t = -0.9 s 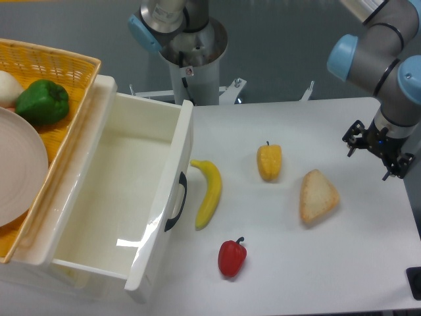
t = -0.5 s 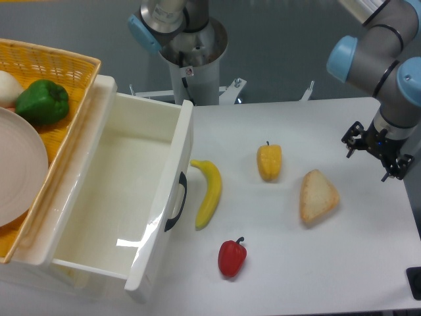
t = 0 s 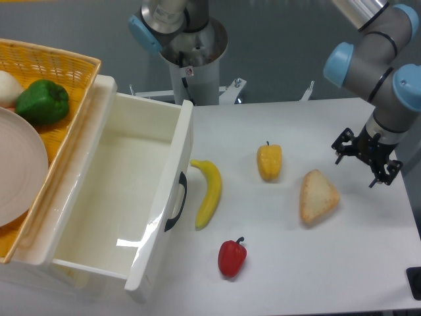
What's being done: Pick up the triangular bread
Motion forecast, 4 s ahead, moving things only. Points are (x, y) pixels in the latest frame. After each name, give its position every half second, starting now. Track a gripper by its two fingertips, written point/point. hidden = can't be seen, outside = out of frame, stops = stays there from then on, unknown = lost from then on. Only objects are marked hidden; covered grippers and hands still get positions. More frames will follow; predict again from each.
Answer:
triangular bread: (318, 196) (318, 196) (318, 196) (318, 196) (316, 198) (321, 201) (342, 203) (364, 200) (383, 196)
gripper: (361, 185)/(330, 165) (355, 189)/(324, 172) (336, 186)/(307, 170) (333, 187)/(305, 173) (322, 194)/(299, 182) (315, 189)/(315, 189) (346, 191)/(346, 191) (378, 191)/(378, 191) (390, 182)/(390, 182)

